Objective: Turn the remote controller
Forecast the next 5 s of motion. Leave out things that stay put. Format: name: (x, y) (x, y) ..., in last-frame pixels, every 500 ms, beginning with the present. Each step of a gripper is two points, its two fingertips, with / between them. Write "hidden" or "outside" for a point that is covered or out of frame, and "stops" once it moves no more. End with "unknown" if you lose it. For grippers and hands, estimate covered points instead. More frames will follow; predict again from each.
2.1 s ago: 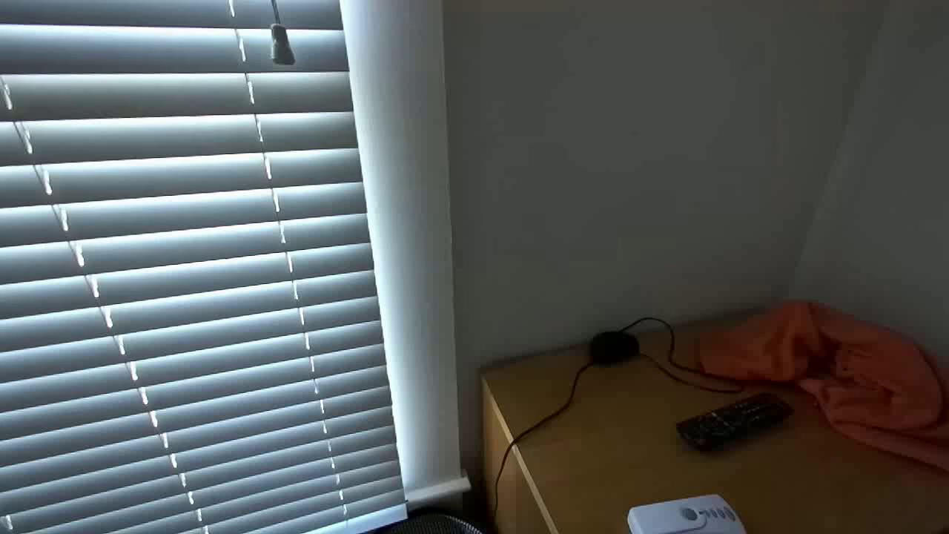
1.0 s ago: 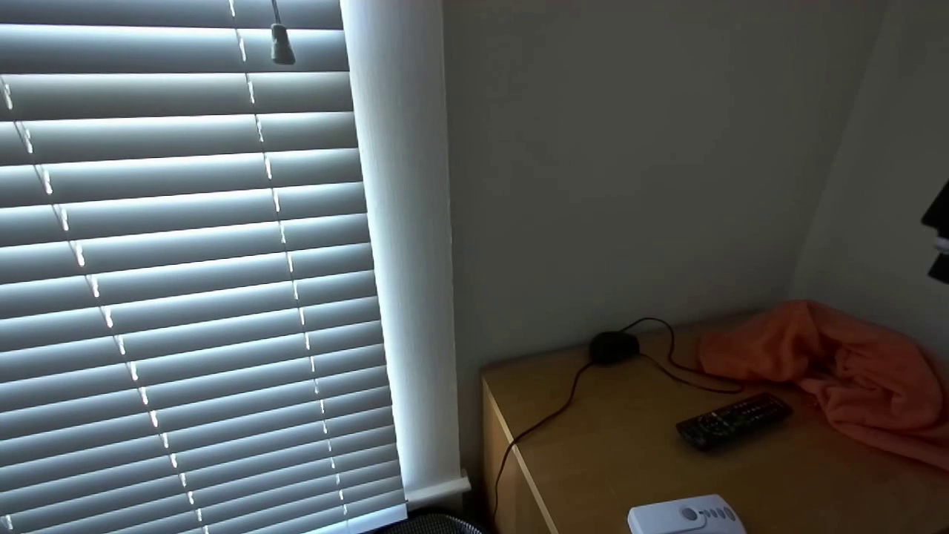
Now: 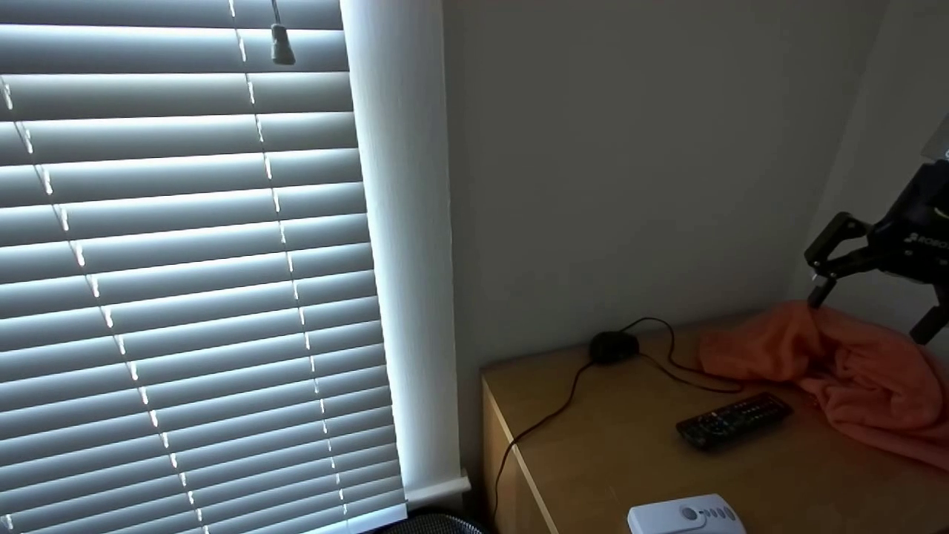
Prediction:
black remote control: (734, 421) (734, 421) (734, 421) (734, 421) (734, 421) (734, 421) (734, 421) (731, 420) (723, 415) (714, 411) (708, 409)
black two-finger gripper: (813, 304)/(916, 340) (770, 335)/(862, 373) (740, 360)/(819, 398) (723, 370)/(797, 406) (710, 380)/(778, 415) (703, 392)/(765, 425) (700, 398)/(756, 430) (718, 409)/(738, 430) (717, 406)/(726, 426) (714, 402)/(715, 423) (708, 400)/(703, 419)

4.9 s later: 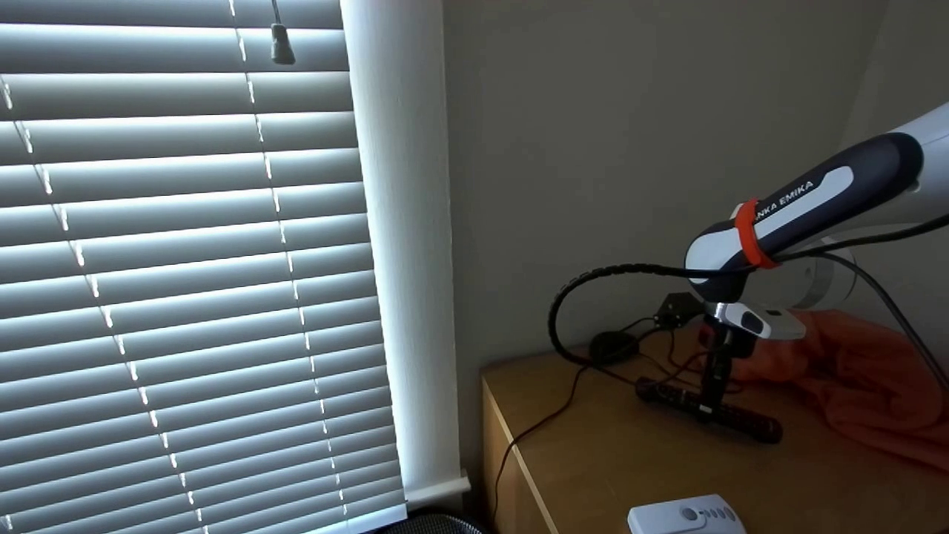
black two-finger gripper: (709, 400)/(704, 420) (703, 395)/(695, 414) (699, 393)/(682, 410) (712, 400)/(694, 416) (716, 403)/(695, 420) (708, 403)/(684, 420) (725, 387)/(675, 398) (708, 351)/(677, 372) (716, 345)/(705, 375) (716, 354)/(728, 389) (714, 365)/(750, 404)

